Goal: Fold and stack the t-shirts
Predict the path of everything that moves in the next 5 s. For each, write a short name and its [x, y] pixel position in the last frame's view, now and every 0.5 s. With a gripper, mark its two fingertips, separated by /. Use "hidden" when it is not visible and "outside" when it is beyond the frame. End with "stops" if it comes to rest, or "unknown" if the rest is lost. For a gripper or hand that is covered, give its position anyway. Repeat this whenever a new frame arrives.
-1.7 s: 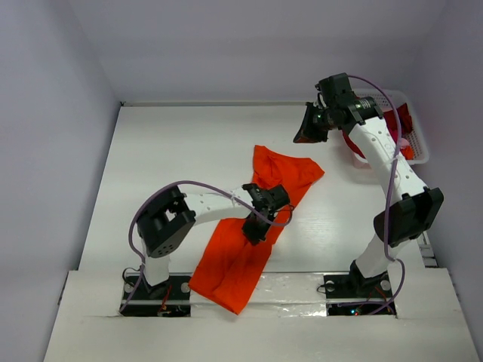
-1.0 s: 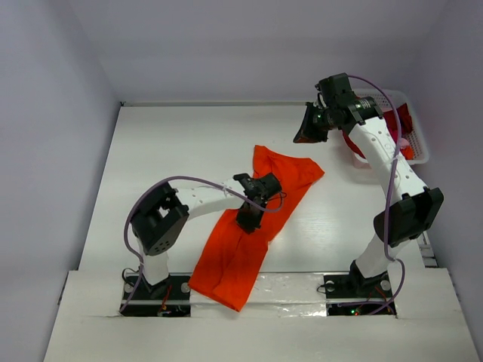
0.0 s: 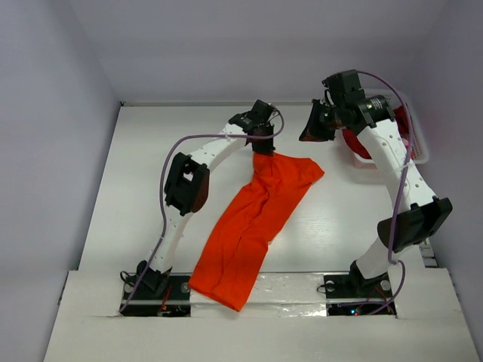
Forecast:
orange t-shirt: [252, 222] [251, 219] [251, 216] [242, 203] [235, 191] stops
robot's left gripper: [272, 155]/[273, 155] [273, 163]/[274, 163] [267, 158]/[268, 157] [236, 141]/[237, 140] [214, 133]/[215, 132] [213, 134]/[221, 126] [180, 157]/[197, 147] [183, 224]/[198, 216] [185, 225]/[199, 217] [209, 187]/[210, 186] [204, 175]/[205, 174]
robot's right gripper: [300, 138]/[300, 138] [300, 136]/[300, 136] [299, 140]/[299, 140] [302, 161]/[302, 161] [302, 166]/[302, 166] [301, 166]/[301, 166] [290, 181]/[291, 181] [269, 224]/[277, 224] [262, 223]/[270, 224] [252, 202]/[252, 202] [234, 189]/[234, 189]

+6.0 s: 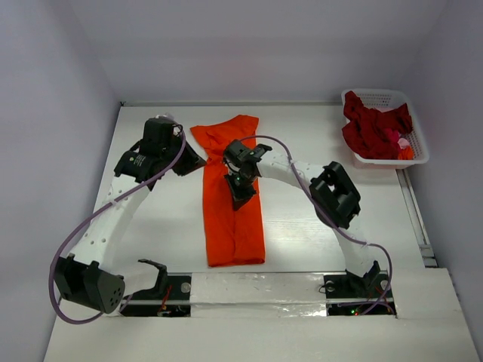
orange t-shirt: [233, 189] [233, 189] [233, 191] [232, 194] [233, 194] [235, 190] [238, 185] [242, 182] [245, 182] stops
robot's left gripper: [205, 163]/[206, 162] [205, 167]/[206, 166] [204, 166]/[205, 165] [201, 162]/[203, 161] [201, 171]/[202, 170] [200, 171]/[202, 171] [200, 172]/[202, 171] [200, 172]/[202, 171] [200, 178]/[201, 177] [199, 185]/[200, 184] [217, 218]/[222, 217]
robot's right gripper: [235, 209]/[235, 209] [229, 210]/[229, 210] [227, 219]/[227, 219] [228, 223]/[228, 223] [229, 222]/[229, 222] [235, 215]/[235, 215] [242, 208]/[242, 208] [249, 206]/[249, 206] [253, 207]/[253, 207] [255, 205]/[264, 206] [262, 198]/[274, 197]

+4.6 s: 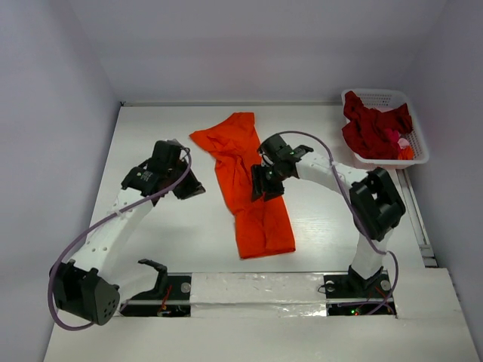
robot's left gripper: [203, 190]/[205, 190] [215, 226]/[220, 224] [238, 240]/[244, 237] [239, 257]/[244, 253] [238, 260]/[243, 257] [239, 258]/[244, 254] [234, 258]/[239, 254] [237, 257]/[242, 253] [239, 255]/[243, 252] [238, 254]/[243, 250] [242, 252]/[244, 250]
robot's right gripper: [252, 201]/[263, 200] [273, 208]/[284, 208] [284, 225]/[295, 225] [284, 241]/[295, 243] stops

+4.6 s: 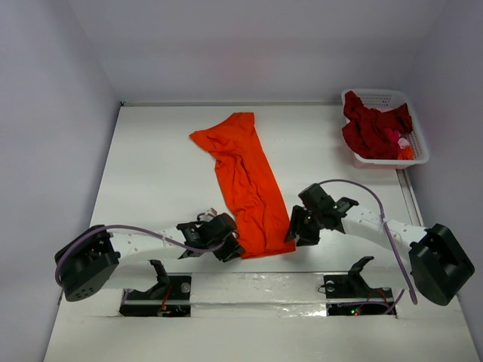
orange t-shirt: [248, 183] [248, 183] [248, 183] [248, 183] [246, 180] [245, 178] [244, 175] [242, 168] stops
robot's left gripper: [239, 253]/[244, 250] [242, 252]/[244, 250] [241, 252]/[243, 251] [241, 252]/[242, 251] [240, 251]/[241, 250] [242, 240]/[244, 239] [241, 235]/[242, 234] [235, 221]/[236, 220] [231, 215]/[232, 214] [227, 212]/[228, 211] [229, 199]/[230, 198]
robot's right gripper: [284, 241]/[295, 244] [285, 241]/[295, 245] [287, 243]/[293, 244] [287, 243]/[291, 245] [287, 239]/[287, 239] [284, 232]/[284, 232] [282, 222]/[282, 222] [283, 211]/[283, 211] [278, 201]/[278, 201] [274, 196]/[274, 196] [272, 186]/[272, 186]

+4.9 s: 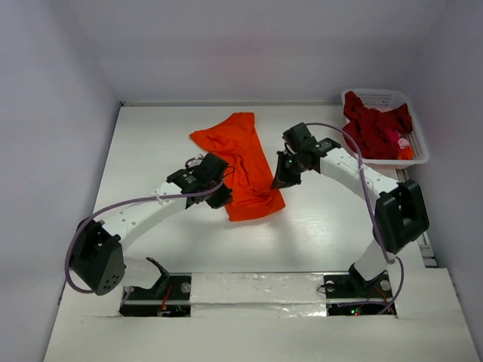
robot's left gripper: [230, 200]/[231, 199] [226, 196]/[227, 195] [227, 185]/[228, 184] [222, 184]/[223, 183] [221, 181]/[223, 180] [218, 175]/[220, 174] [220, 177]/[221, 176] [217, 176]/[219, 175] [204, 176]/[216, 164] [226, 179]/[227, 178] [231, 195]/[232, 194]
robot's right gripper: [272, 188]/[272, 188] [274, 181]/[274, 181] [272, 170]/[272, 170] [269, 170]/[269, 170] [265, 155]/[265, 155] [265, 160]/[265, 160] [263, 160]/[263, 160] [262, 164]/[262, 164] [258, 151]/[268, 153] [262, 163]/[262, 163] [257, 174]/[257, 174]

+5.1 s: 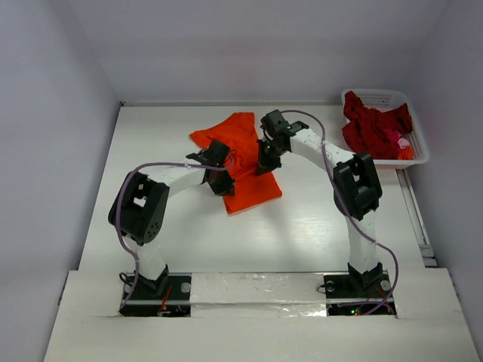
orange t-shirt: [240, 161] [240, 161] [240, 161] [240, 161] [240, 161] [240, 161] [240, 161] [240, 161] [240, 164] [245, 181] [250, 198]
robot's left gripper: [232, 193]/[234, 192] [233, 184]/[234, 183] [227, 184]/[228, 184] [219, 169]/[220, 169] [211, 166]/[212, 165] [183, 148]/[199, 132] [210, 157]/[211, 157] [207, 175]/[209, 175] [207, 173]/[208, 172] [202, 169]/[203, 168] [197, 172]/[198, 171]
robot's right gripper: [257, 175]/[257, 175] [255, 178]/[255, 178] [252, 174]/[252, 174] [248, 165]/[248, 165] [247, 158]/[247, 158] [244, 135]/[260, 136] [271, 168]/[271, 168] [265, 175]/[265, 175] [264, 193]/[264, 193] [265, 214]/[265, 214] [267, 237]/[267, 237]

